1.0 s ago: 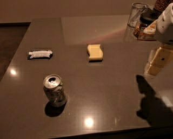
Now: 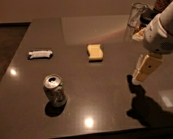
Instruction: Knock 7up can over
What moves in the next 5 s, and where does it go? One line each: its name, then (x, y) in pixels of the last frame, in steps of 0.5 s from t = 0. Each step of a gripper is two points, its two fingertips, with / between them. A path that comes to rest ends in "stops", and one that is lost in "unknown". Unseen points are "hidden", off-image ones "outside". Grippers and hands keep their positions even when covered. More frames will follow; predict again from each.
7up soda can: (55, 91) (55, 91) (55, 91) (55, 91) (55, 91) (55, 91) (55, 91) (55, 91) (54, 89) (58, 83) (61, 76)
robot gripper with yellow fingers: (136, 82)/(133, 37) (121, 88)/(117, 45) (107, 93)/(101, 50) (98, 98)/(92, 54) (93, 100)/(87, 57) (84, 103)/(79, 60) (72, 106)/(68, 63) (60, 109)/(57, 66) (47, 102)/(45, 77) (50, 93)/(50, 70) (53, 84)/(54, 62)

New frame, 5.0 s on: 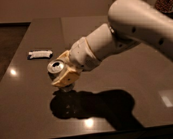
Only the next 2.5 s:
7up soda can: (61, 76) (69, 64) (78, 57) (83, 59) (84, 63) (84, 66)
robot gripper with yellow fingers: (53, 84)/(54, 62) (62, 74)/(63, 50) (72, 67)/(70, 43) (78, 70)/(74, 48) (81, 74)/(74, 53) (82, 77)/(74, 57)

